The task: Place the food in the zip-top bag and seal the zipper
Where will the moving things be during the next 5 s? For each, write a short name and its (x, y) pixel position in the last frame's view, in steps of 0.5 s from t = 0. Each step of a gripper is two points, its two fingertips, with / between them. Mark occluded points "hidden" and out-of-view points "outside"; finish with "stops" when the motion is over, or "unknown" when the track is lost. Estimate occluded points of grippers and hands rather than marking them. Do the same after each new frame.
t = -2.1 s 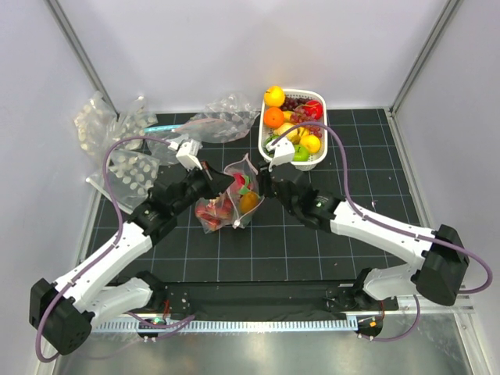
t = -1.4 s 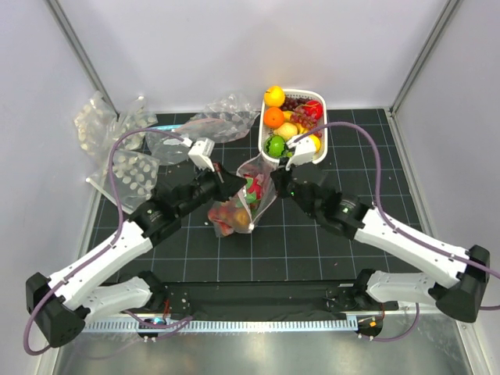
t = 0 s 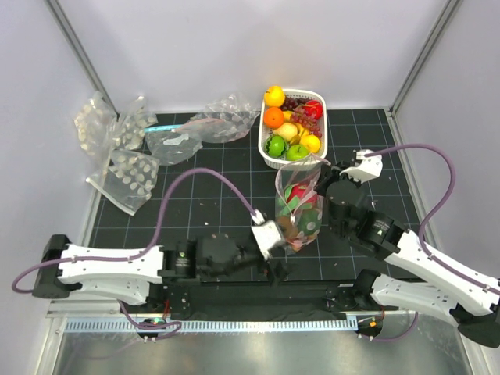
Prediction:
polka-dot zip-top bag of toy fruit with pink zipper: (299, 203) (302, 201) (298, 198) (287, 200) (274, 205) (272, 208) (270, 210) (271, 211) (268, 213) (265, 218) (265, 226)
robot's left gripper: (286, 229)/(302, 261) (277, 212)/(302, 234) (278, 200)/(280, 201) (254, 191)/(256, 192) (256, 194)/(257, 195) (255, 200)/(256, 201) (251, 197)/(259, 204) (258, 200)/(262, 204) (254, 198)/(254, 199) (251, 199)/(251, 199) (262, 211)/(262, 211)
robot's right gripper: (326, 165)/(326, 165) (327, 165)/(328, 165) (326, 165)/(326, 165) (295, 167)/(316, 165) (273, 184)/(292, 170) (257, 200)/(259, 196) (268, 196)/(268, 196) (267, 198)/(267, 198) (264, 199)/(267, 193) (266, 200)/(275, 185) (265, 208)/(273, 190)

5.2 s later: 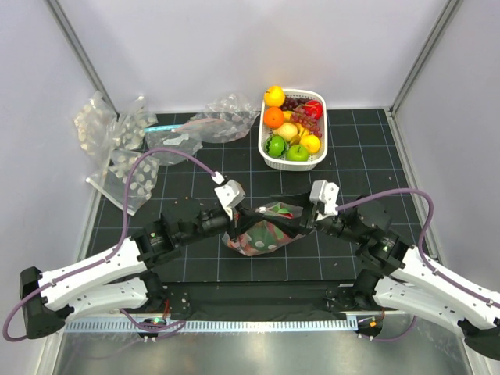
polka-dot zip-top bag of toy fruit with pink zipper: (266, 230) (266, 231) (264, 228) (260, 224) (253, 213) (249, 206) (250, 204) (252, 203) (260, 193) (255, 175) (253, 171)
robot's left gripper: (265, 215)/(265, 216) (266, 219)/(266, 219) (260, 208)/(260, 208) (251, 200)/(251, 200) (226, 181)/(226, 181) (211, 178)/(211, 178) (210, 177)/(210, 177) (216, 176)/(216, 176) (230, 161)/(230, 161) (231, 135)/(236, 131) (212, 144)/(233, 130)
robot's right gripper: (263, 215)/(270, 196) (262, 213)/(263, 209) (261, 209)/(262, 206) (264, 200)/(265, 198) (271, 194)/(273, 192) (290, 185)/(292, 183) (297, 184)/(299, 183) (297, 182)/(305, 178) (305, 174)/(326, 168) (307, 173)/(329, 167) (304, 171)/(331, 166)

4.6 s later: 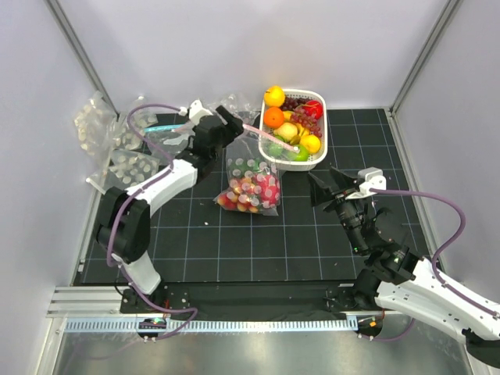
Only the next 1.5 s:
robot's left gripper: (225, 132)/(241, 121) (213, 156)/(234, 144) (213, 181)/(236, 179) (210, 179)/(232, 179)
robot's right gripper: (307, 173)/(329, 167) (305, 167)/(333, 165) (318, 158)/(348, 165) (323, 162)/(352, 169)

